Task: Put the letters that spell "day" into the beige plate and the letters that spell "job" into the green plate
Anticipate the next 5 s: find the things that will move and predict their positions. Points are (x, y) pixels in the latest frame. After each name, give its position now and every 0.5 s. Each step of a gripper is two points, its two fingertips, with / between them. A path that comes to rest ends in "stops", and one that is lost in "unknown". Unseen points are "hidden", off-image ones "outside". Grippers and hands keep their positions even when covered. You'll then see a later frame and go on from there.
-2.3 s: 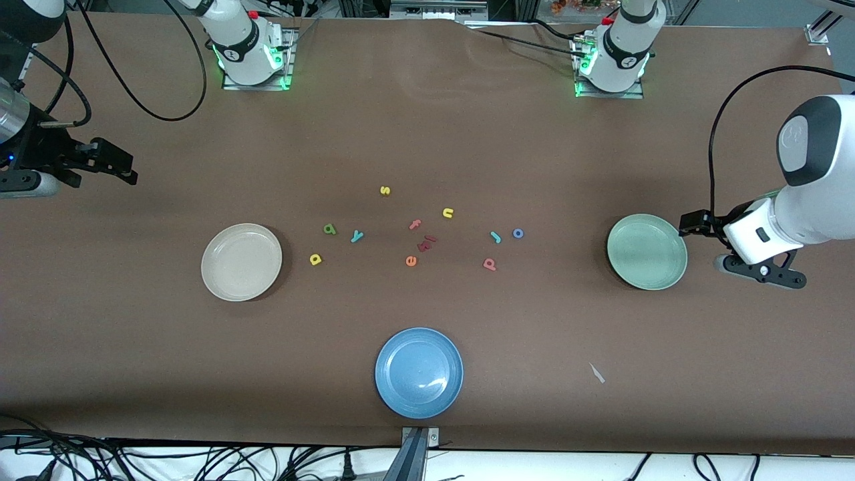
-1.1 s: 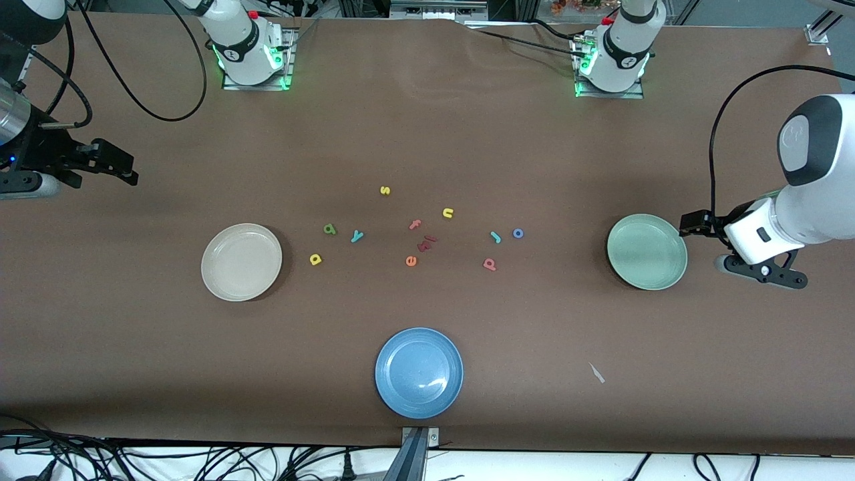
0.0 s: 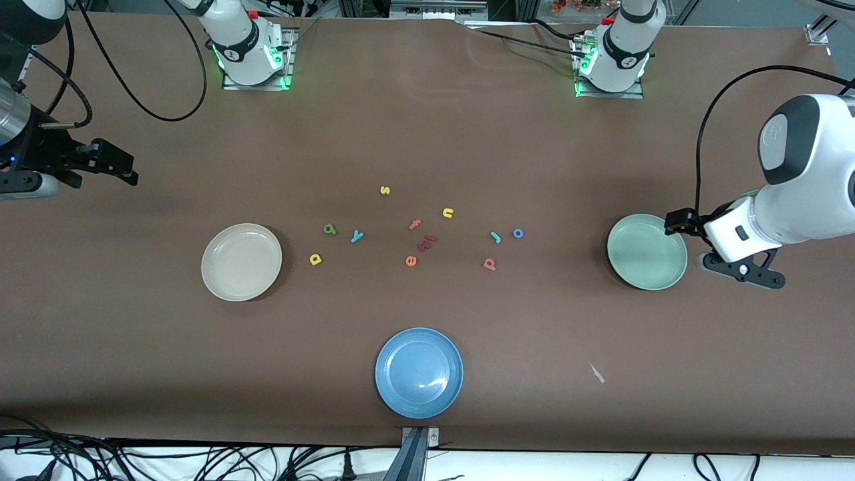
robot's left gripper: (669, 230)/(713, 244) (649, 231)/(693, 244) (659, 232)/(703, 244) (691, 222)/(739, 233) (690, 223)/(737, 234) (689, 223)/(736, 234) (686, 223)/(733, 234) (668, 225)/(713, 237) (606, 230)/(648, 233) (534, 243)/(569, 232) (517, 242)/(542, 230)

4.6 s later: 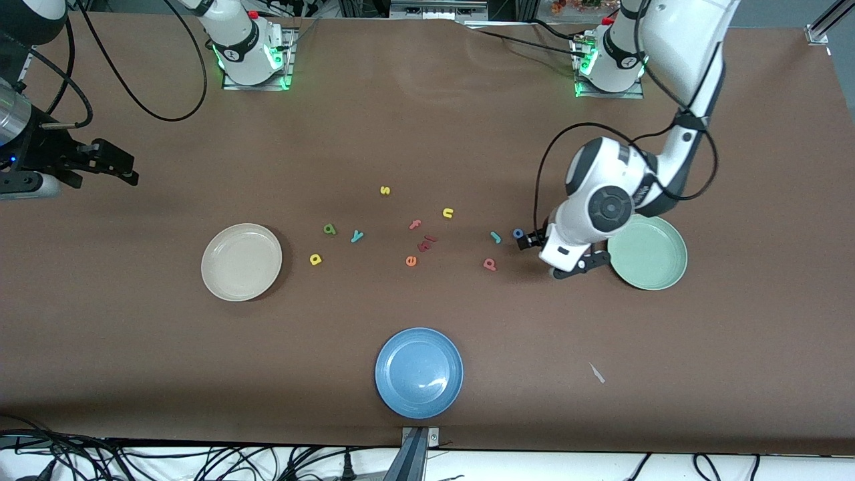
blue letter o: (517, 232) (517, 232) hidden hidden hidden hidden hidden (639, 244) stops
yellow letter d: (315, 259) (315, 259) (315, 259) (315, 259) (315, 259) (315, 259) hidden hidden hidden (287, 258) hidden
robot's left gripper: (525, 243)/(559, 232) (514, 243)/(539, 231) (507, 240)/(526, 230) (512, 237)/(519, 233) (568, 229)/(577, 226) (644, 242)/(654, 241) (629, 251)/(655, 247) (551, 238)/(582, 223) (492, 241)/(514, 221) (487, 247)/(502, 229) (487, 243)/(494, 235)
robot's right gripper: (84, 184)/(135, 181) (84, 184)/(135, 181) (86, 185)/(137, 182) (158, 212)/(202, 206) (246, 254)/(286, 248) (292, 264)/(322, 261) (300, 262)/(325, 260) (307, 259)/(325, 258) (310, 259)/(323, 259) (291, 258)/(301, 257) (241, 245)/(252, 244)

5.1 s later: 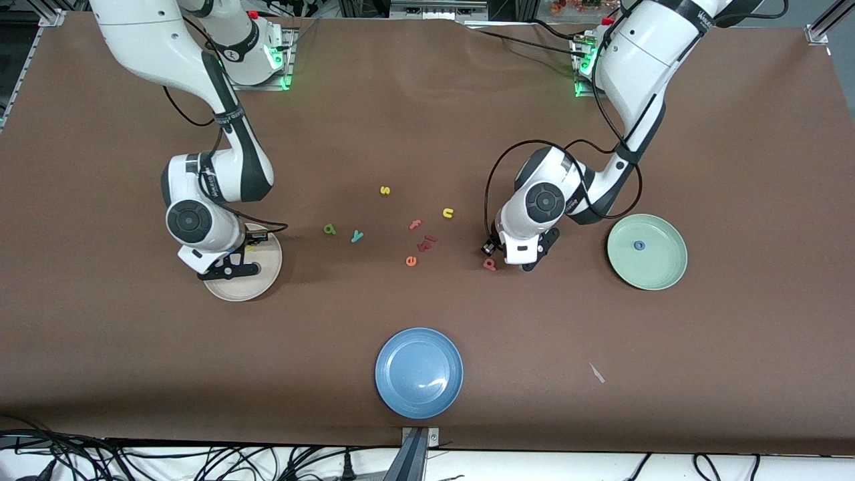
green letter a: (329, 228) (329, 228) hidden hidden hidden hidden hidden hidden hidden hidden (265, 251)
robot's left gripper: (490, 241)/(493, 238) (539, 232)/(541, 231) (633, 237)/(636, 236) (626, 245)/(636, 242) (557, 252)/(590, 235) (488, 258)/(511, 233) (487, 275)/(504, 249) (479, 278)/(493, 253) (482, 273)/(487, 265) (524, 260)/(531, 253) (629, 246)/(639, 242)
robot's right gripper: (241, 243)/(253, 242) (241, 243)/(278, 243) (313, 225)/(344, 238) (323, 223)/(343, 241) (322, 220)/(340, 237) (327, 225)/(336, 234) (304, 230)/(314, 238) (245, 240)/(258, 246) (247, 238)/(272, 251) (293, 231)/(323, 245) (338, 220)/(365, 235)

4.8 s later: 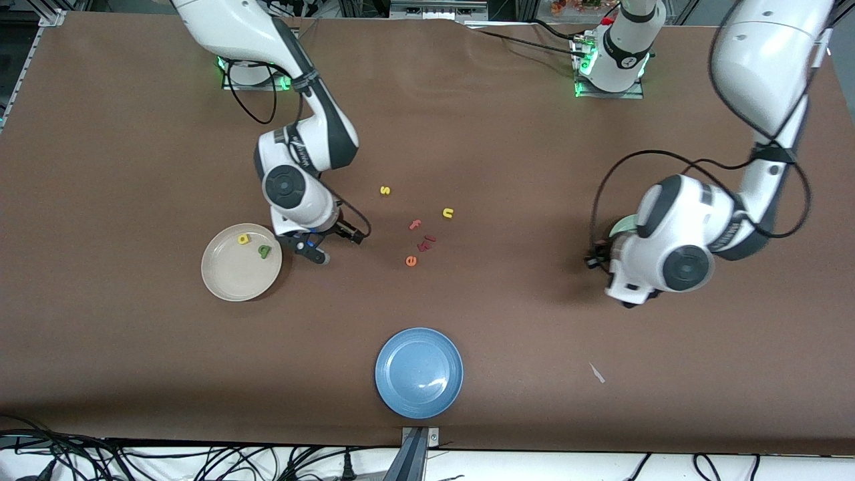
teal letter y: hidden (357, 237) (357, 237) (357, 237) hidden hidden hidden hidden (243, 259) stops
robot's left gripper: (594, 246)/(603, 241) (654, 249)/(664, 246) (655, 254)/(679, 248) (664, 260)/(707, 251) (696, 248)/(747, 243) (690, 245)/(741, 247) (695, 248)/(747, 250) (693, 236)/(744, 242) (694, 234)/(746, 244) (712, 237)/(765, 246) (709, 238)/(763, 247)
robot's right gripper: (325, 222)/(353, 238) (345, 224)/(368, 237) (352, 231)/(367, 239) (357, 234)/(364, 238) (319, 241)/(328, 244) (251, 250)/(261, 252) (235, 255)/(248, 256) (226, 259)/(261, 261) (197, 248)/(239, 247) (166, 238)/(212, 235) (151, 221)/(201, 214)

